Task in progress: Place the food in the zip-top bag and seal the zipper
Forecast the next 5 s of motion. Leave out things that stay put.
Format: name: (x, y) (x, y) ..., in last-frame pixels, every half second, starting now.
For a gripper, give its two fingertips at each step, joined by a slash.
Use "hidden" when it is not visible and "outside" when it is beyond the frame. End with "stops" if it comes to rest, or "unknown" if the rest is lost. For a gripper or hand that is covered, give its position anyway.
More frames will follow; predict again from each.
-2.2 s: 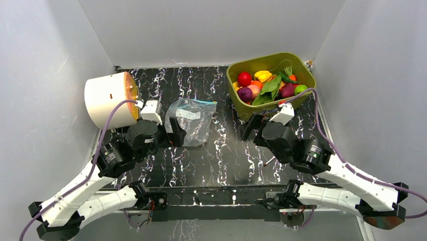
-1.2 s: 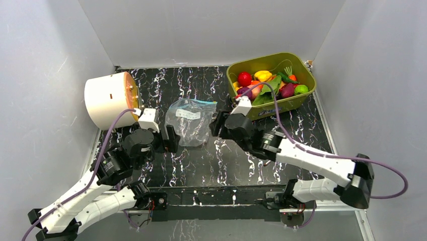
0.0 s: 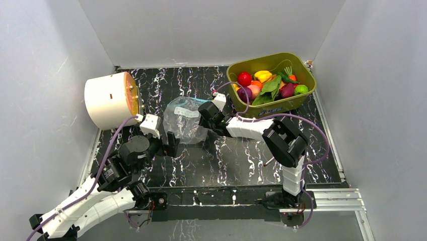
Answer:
clear zip-top bag with blue zipper: (187, 120) (187, 124) (186, 124) (188, 126) (198, 134) (210, 138) (215, 155) (213, 164) (208, 164) (202, 152) (198, 140)
robot's left gripper: (159, 134)/(179, 139) (159, 134)/(178, 139) (159, 134)/(178, 139) (158, 134)/(177, 140) (158, 134)/(177, 140) (166, 137)/(183, 143) (191, 141)/(204, 148) (189, 140)/(201, 150) (195, 150)/(195, 151) (193, 147)/(193, 147) (189, 133)/(189, 133)
robot's right gripper: (202, 120)/(206, 121) (203, 127)/(203, 127) (200, 122)/(207, 124) (200, 120)/(207, 123) (206, 123)/(206, 123) (210, 123)/(210, 123) (218, 140)/(218, 140) (222, 153)/(222, 153) (219, 154)/(219, 154) (217, 149)/(220, 138) (215, 135)/(222, 131)

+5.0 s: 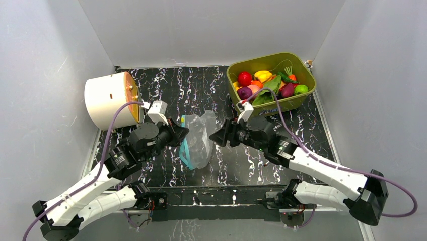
clear zip-top bag with blue zipper: (198, 140) (197, 138) (197, 141) (198, 142) (199, 141) (198, 144) (195, 143) (191, 143) stops
robot's left gripper: (188, 129)/(188, 129) (187, 126)/(187, 126) (187, 128)/(187, 128) (177, 130)/(190, 129) (183, 134)/(191, 135) (179, 132)/(179, 132) (181, 135)/(181, 135) stops
robot's right gripper: (210, 137)/(217, 135) (189, 148)/(200, 145) (200, 145)/(200, 145) (203, 145)/(203, 145) (202, 145)/(202, 145) (211, 150)/(211, 150) (205, 147)/(216, 145) (218, 102)/(233, 99) (246, 82)/(262, 83) (257, 73)/(272, 80) (269, 81)/(284, 88)

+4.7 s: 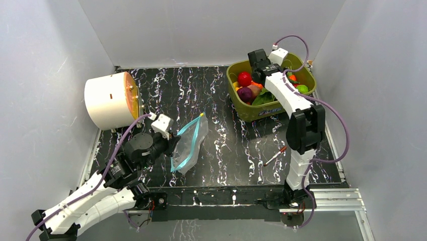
clear zip-top bag with blue zipper: (189, 144) (189, 143) (188, 143) (187, 140) (188, 131) (189, 130) (191, 128) (189, 122) (188, 122) (188, 127) (183, 125)
green leafy vegetable: (268, 91) (268, 91) (268, 90) (268, 86) (264, 94) (252, 125) (241, 137) (229, 139) (219, 140) (214, 140) (208, 136)
robot's left gripper: (180, 136)/(180, 136) (179, 136)/(179, 136) (179, 136)/(179, 136) (178, 135)/(178, 135) (177, 127)/(177, 127) (182, 122)/(182, 122) (184, 124)/(184, 124) (183, 114)/(183, 114) (185, 118)/(185, 118) (193, 126)/(193, 126) (197, 131)/(197, 131)
robot's right gripper: (263, 76)/(277, 84) (270, 83)/(283, 89) (272, 85)/(274, 85) (274, 74)/(276, 75) (271, 73)/(272, 73) (255, 103)/(256, 103) (241, 134)/(241, 133) (222, 136)/(223, 136) (219, 131)/(219, 131) (209, 132)/(210, 132) (204, 128)/(204, 129)

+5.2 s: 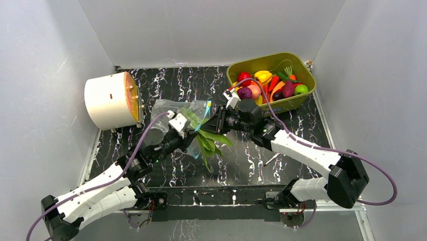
clear zip-top bag with blue zipper: (182, 125) (189, 117) (188, 113) (191, 111) (194, 109) (194, 119) (194, 129) (195, 122) (195, 120) (196, 122) (201, 137)
green leafy vegetable: (206, 135) (207, 129) (206, 122) (205, 119) (205, 117) (207, 128) (209, 140) (210, 134) (210, 133) (210, 135) (210, 144)
robot's left gripper: (199, 132)/(199, 132) (202, 133)/(202, 133) (202, 134)/(202, 134) (207, 132)/(207, 132) (207, 134)/(207, 134) (208, 125)/(208, 125) (206, 130)/(206, 130) (201, 134)/(201, 134) (208, 142)/(208, 142) (204, 130)/(204, 130) (201, 127)/(201, 127)
robot's right gripper: (201, 127)/(201, 127) (205, 120)/(205, 120) (203, 115)/(204, 115) (204, 111)/(204, 111) (208, 109)/(209, 109) (201, 116)/(202, 116) (201, 125)/(201, 125) (206, 136)/(207, 136) (206, 115)/(206, 115) (203, 116)/(205, 115) (213, 122)/(218, 121)

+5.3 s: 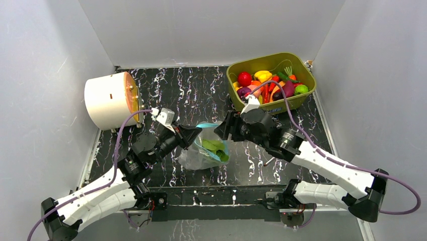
clear zip-top bag with blue zipper: (204, 146) (201, 144) (195, 138) (191, 134) (190, 137) (189, 139) (190, 139) stops
green leafy vegetable: (210, 150) (206, 149) (196, 145) (191, 142) (190, 145) (189, 146) stops
robot's left gripper: (201, 128)/(201, 128) (198, 129)/(198, 129) (198, 125)/(198, 125) (200, 128)/(200, 128) (194, 127)/(194, 127) (195, 132)/(195, 132) (198, 136)/(198, 136) (198, 136)/(198, 136) (196, 136)/(196, 136) stops
robot's right gripper: (216, 130)/(226, 130) (221, 128)/(221, 128) (208, 121)/(208, 121) (199, 123)/(199, 123) (199, 120)/(199, 120) (203, 125)/(207, 125) (212, 115)/(222, 114) (235, 90)/(246, 89) (247, 84)/(259, 83) (240, 90)/(254, 89) (240, 92)/(252, 92)

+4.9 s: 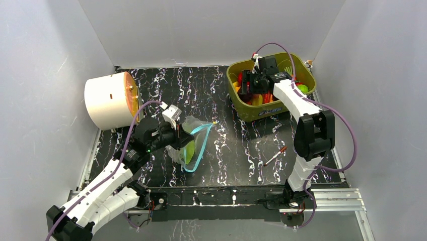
green leafy vegetable: (187, 148) (186, 147) (187, 145) (187, 143) (192, 142) (194, 143) (196, 144) (196, 145) (195, 147) (193, 144) (190, 139)
purple onion: (245, 94) (246, 93) (240, 101) (233, 112) (213, 127) (203, 134) (204, 135) (200, 138) (197, 138) (197, 131) (196, 123)
robot's left gripper: (194, 137)/(194, 137) (192, 136)/(192, 136) (188, 132)/(188, 132) (192, 132)/(192, 132) (195, 126)/(195, 126) (196, 125)/(196, 125) (197, 126)/(197, 126) (197, 126)/(197, 126) (195, 126)/(195, 126) (190, 119)/(190, 119) (187, 130)/(187, 130)
robot's right gripper: (240, 92)/(252, 92) (242, 92)/(252, 92) (247, 86)/(257, 86) (231, 111)/(240, 110) (210, 129)/(217, 128) (202, 133)/(209, 133) (204, 133)/(212, 134) (201, 131)/(211, 134) (201, 129)/(210, 131) (210, 96)/(223, 94) (242, 88)/(256, 86)

